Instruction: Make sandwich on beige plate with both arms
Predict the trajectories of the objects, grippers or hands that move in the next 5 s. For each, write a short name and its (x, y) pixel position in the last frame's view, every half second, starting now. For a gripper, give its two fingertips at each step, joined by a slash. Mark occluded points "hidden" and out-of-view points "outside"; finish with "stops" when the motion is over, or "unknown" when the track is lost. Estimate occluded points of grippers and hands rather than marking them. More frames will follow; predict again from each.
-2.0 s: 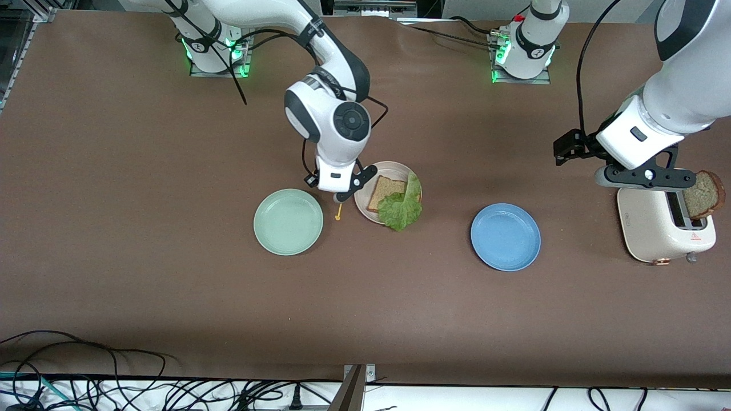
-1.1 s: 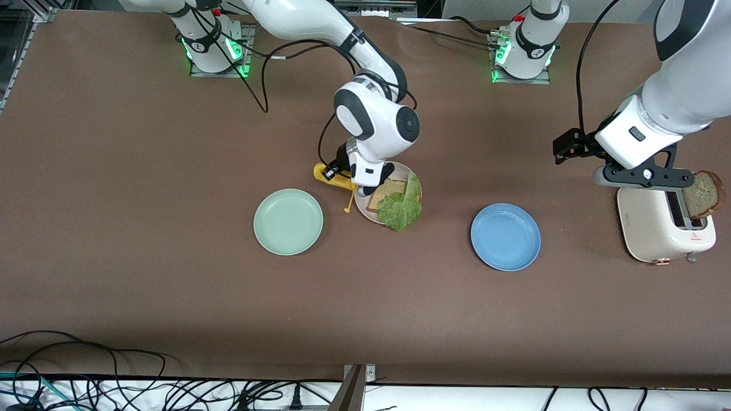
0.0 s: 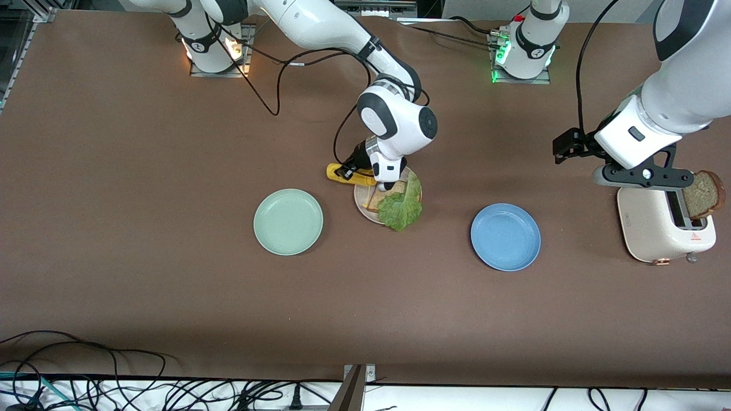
yellow mustard bottle: (348, 175) (343, 172) (337, 168) (333, 173) (311, 182) (285, 190) (244, 195) (208, 199) (210, 204) (214, 208) (217, 209)
robot's left gripper: (559, 158)/(605, 162) (558, 158)/(605, 162) (558, 158)/(605, 162) (558, 158)/(605, 162) (560, 158)/(606, 162) (588, 167)/(633, 167) (607, 175)/(651, 172) (650, 188)/(694, 184) (709, 191)/outside (713, 194)/outside (697, 185)/(727, 183)
robot's right gripper: (336, 173)/(340, 169) (330, 171)/(333, 165) (322, 167)/(325, 161) (320, 172)/(323, 166) (295, 176)/(300, 170) (263, 180)/(268, 172) (213, 187)/(218, 179) (199, 204)/(203, 196) (206, 209)/(209, 202) (216, 216)/(218, 208) (219, 216)/(221, 209)

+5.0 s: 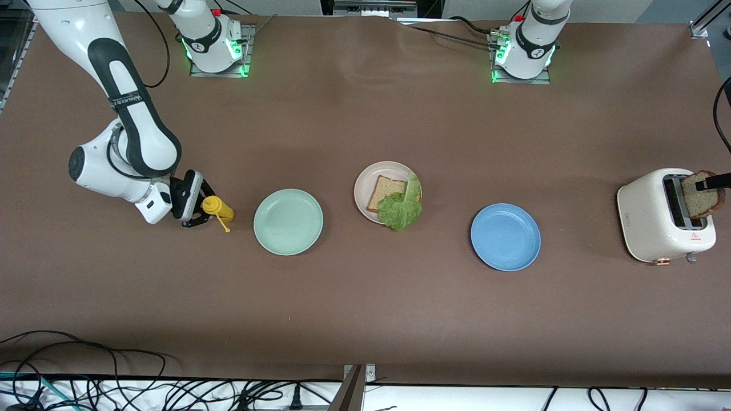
brown bread slice: (702, 195) (704, 197) (707, 199) (710, 192) (672, 178) (583, 174) (491, 171) (411, 167) (384, 180) (389, 186) (394, 191)
robot's left gripper: (698, 186)/(729, 183) (700, 188)/(709, 188) (720, 191)/(725, 190) outside (696, 161)/(700, 161) (594, 164)/(597, 165) (490, 153)/(492, 154) (420, 164)/(422, 164) (392, 174)/(394, 175) (406, 185)/(410, 187) (403, 184)/(419, 195)
robot's right gripper: (219, 216)/(221, 209) (215, 222)/(221, 202) (203, 230)/(213, 201) (184, 226)/(199, 199) (177, 214)/(197, 191) (156, 191)/(182, 178) (140, 162)/(176, 159) (127, 148)/(165, 148) (126, 147)/(164, 147) (129, 155)/(167, 155) (132, 155)/(170, 157)

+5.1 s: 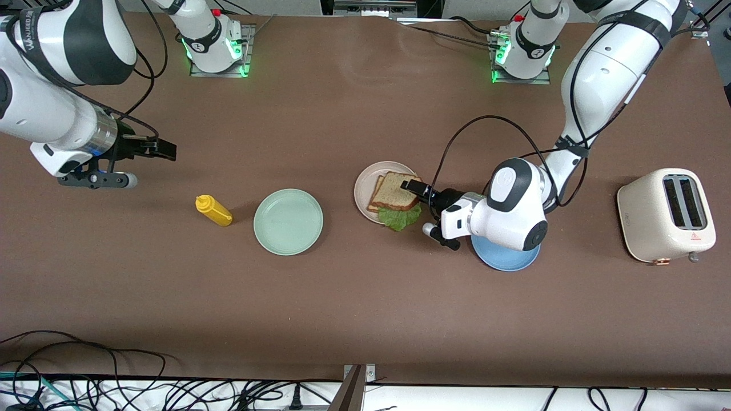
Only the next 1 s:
robot's left gripper: (404, 184)/(421, 197) (424, 196)/(448, 212) (469, 198)/(501, 212)
robot's right gripper: (134, 155)/(172, 157) (126, 152)/(167, 155) (109, 140)/(151, 144)

